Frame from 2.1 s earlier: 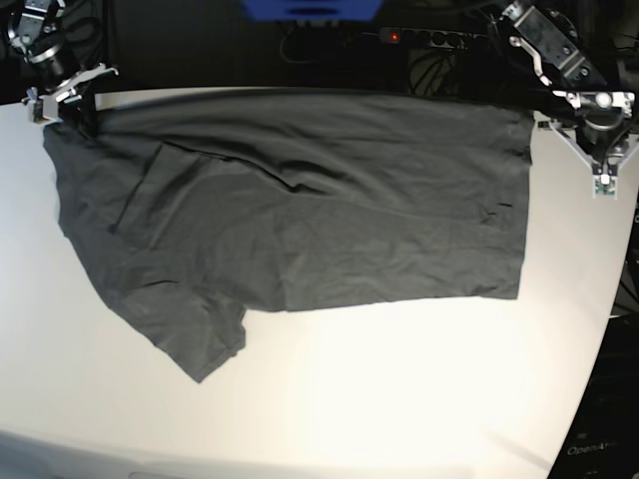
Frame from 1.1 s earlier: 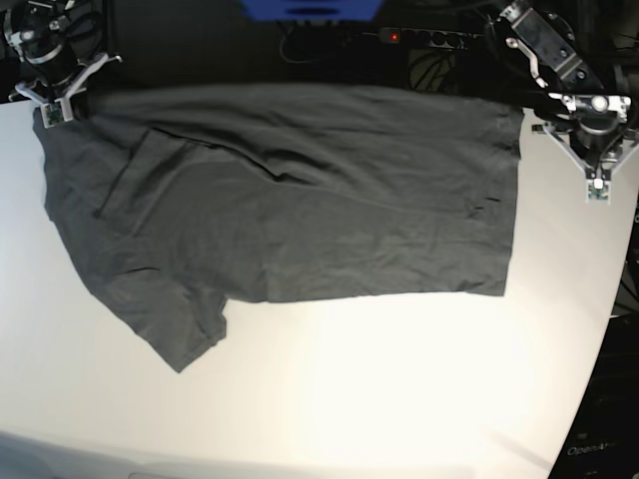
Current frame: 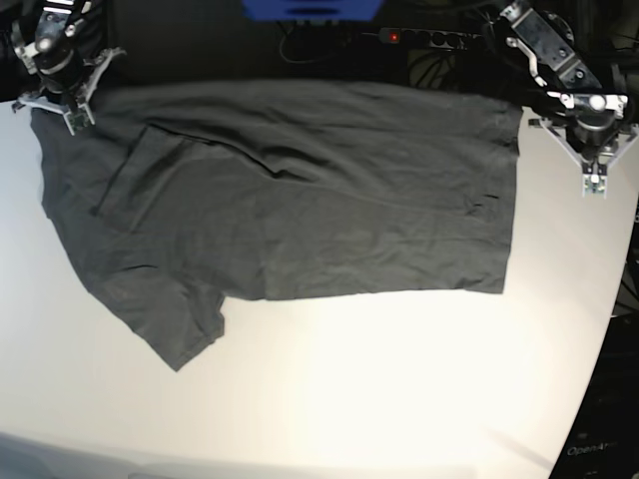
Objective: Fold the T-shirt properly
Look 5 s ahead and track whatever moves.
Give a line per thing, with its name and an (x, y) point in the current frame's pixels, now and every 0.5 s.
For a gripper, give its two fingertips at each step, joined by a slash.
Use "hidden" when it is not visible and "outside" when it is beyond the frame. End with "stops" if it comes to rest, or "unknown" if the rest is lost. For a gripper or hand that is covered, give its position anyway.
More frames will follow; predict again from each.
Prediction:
robot's left gripper: (590, 152)/(587, 152) (590, 153)/(587, 153) (602, 191)/(599, 191) (589, 249)/(586, 249) (541, 282)/(538, 281) (533, 267)/(531, 266) (524, 271)/(521, 271) (525, 273)/(522, 272) (552, 293)/(520, 287) (523, 302)/(497, 290) (533, 296)/(509, 285)
robot's right gripper: (85, 111)/(84, 111) (82, 128)/(82, 129) (60, 232)/(59, 233) (36, 254)/(35, 254) (30, 220)/(29, 220) (9, 230)/(9, 230) (35, 249)/(34, 249) (41, 261)/(38, 262) (69, 270)/(30, 284) (90, 281)/(53, 297) (88, 279)/(53, 296)

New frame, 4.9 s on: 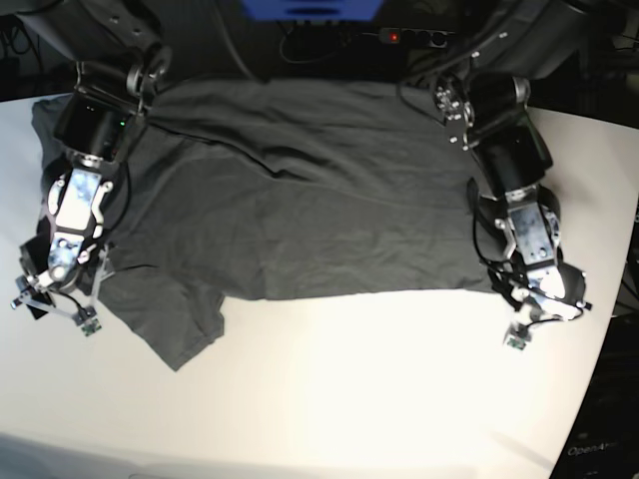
robot's left gripper: (539, 291)/(514, 280) (519, 289)/(494, 279) (522, 270)/(497, 264) (508, 283)/(483, 279) (509, 287)/(484, 283) (504, 283)/(480, 281) (505, 283)/(482, 281) (500, 281)/(489, 281) (498, 279)/(490, 279) (498, 280)/(490, 279) (494, 276)/(492, 276)
robot's right gripper: (89, 279)/(54, 296) (86, 277)/(51, 294) (88, 267)/(53, 285) (89, 263)/(54, 281) (89, 262)/(54, 280) (89, 262)/(54, 280) (89, 262)/(54, 280) (89, 262)/(54, 280) (89, 256)/(55, 274) (89, 256)/(55, 274) (90, 249)/(56, 267)

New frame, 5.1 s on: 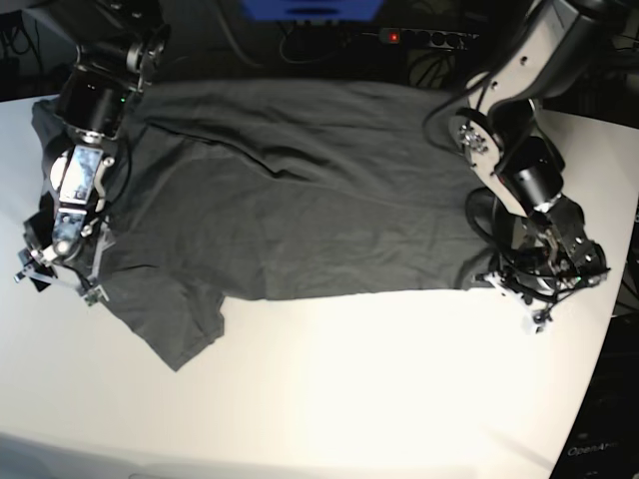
robot's right gripper: (90, 249)/(56, 267) (96, 257)/(62, 277) (96, 301)/(66, 324) (93, 328)/(57, 341) (106, 317)/(70, 325) (112, 323)/(76, 323) (130, 298)/(97, 299) (126, 302)/(94, 302) (127, 294)/(95, 293) (119, 291)/(100, 291) (114, 291)/(105, 291)

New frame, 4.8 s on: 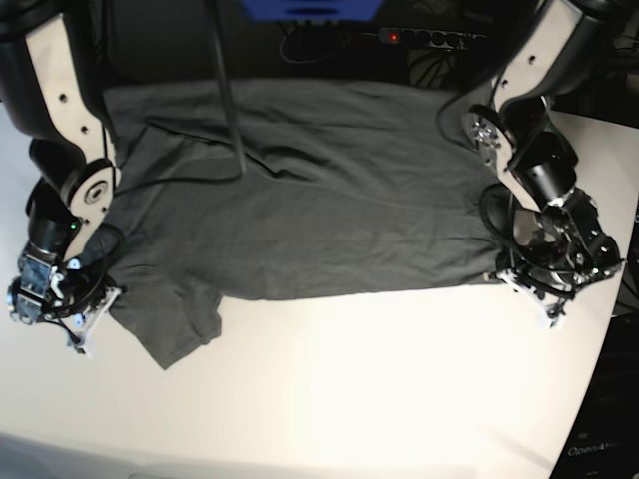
robot's left gripper: (503, 273)/(501, 273) (503, 272)/(501, 273) (503, 272)/(501, 273) (515, 291)/(513, 291) (508, 289)/(506, 290) (489, 313)/(482, 315) (491, 321)/(474, 325) (494, 321)/(478, 328) (467, 308)/(450, 313) (485, 307)/(468, 312) (477, 309)/(459, 311)
robot's right gripper: (114, 291)/(105, 291) (110, 290)/(108, 290) (110, 290)/(108, 290) (83, 284)/(81, 284) (91, 279)/(89, 280) (100, 281)/(98, 281) stops

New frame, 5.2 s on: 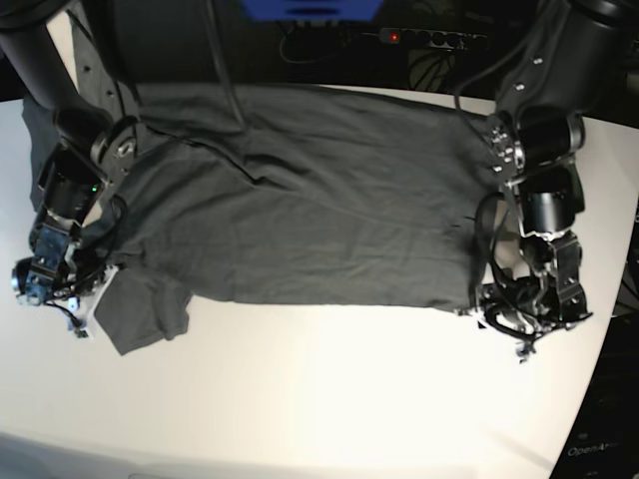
dark grey T-shirt: (256, 203) (256, 203) (256, 203) (256, 203) (256, 202) (256, 202) (254, 200) (252, 197) (252, 195) (252, 193) (253, 186)
robot's left gripper: (491, 304)/(473, 306) (486, 304)/(468, 306) (480, 306)/(463, 309) (473, 304)/(455, 306) (456, 300)/(449, 301) (450, 300)/(448, 300) (443, 294)/(441, 294) (455, 275)/(453, 275) (452, 270)/(449, 271) (454, 268)/(452, 268) (453, 256)/(451, 256)
robot's right gripper: (100, 276)/(98, 276) (100, 276)/(98, 276) (100, 274)/(98, 275) (100, 274)/(98, 275) (101, 275)/(99, 275) (101, 275)/(100, 275) (100, 275)/(98, 275) (104, 274)/(101, 274) (94, 263)/(92, 264) (90, 248)/(88, 249) (81, 240)/(79, 240)

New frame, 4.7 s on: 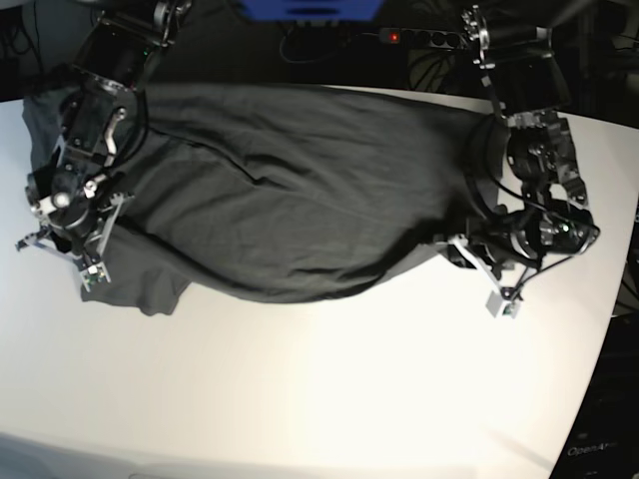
dark grey T-shirt: (252, 191) (253, 183) (255, 175) (256, 170) (256, 167) (255, 165) (254, 162) (253, 157) (252, 152) (252, 148) (253, 146)
robot's left gripper: (456, 259)/(453, 258) (460, 258)/(457, 258) (486, 257)/(484, 256) (488, 247)/(485, 246) (484, 229)/(481, 227) (484, 217)/(482, 215) (492, 212)/(490, 210) (511, 202)/(508, 200) (509, 202)/(507, 201) (505, 193)/(503, 192) (503, 191)/(501, 189)
robot's right gripper: (85, 241)/(83, 241) (81, 229)/(79, 230) (60, 224)/(58, 225) (44, 219)/(42, 220) (48, 219)/(46, 220) (51, 221)/(49, 222) (54, 215)/(51, 215) (48, 194)/(46, 195) (38, 183)/(35, 184) (53, 148)/(50, 150) (70, 121)/(68, 122)

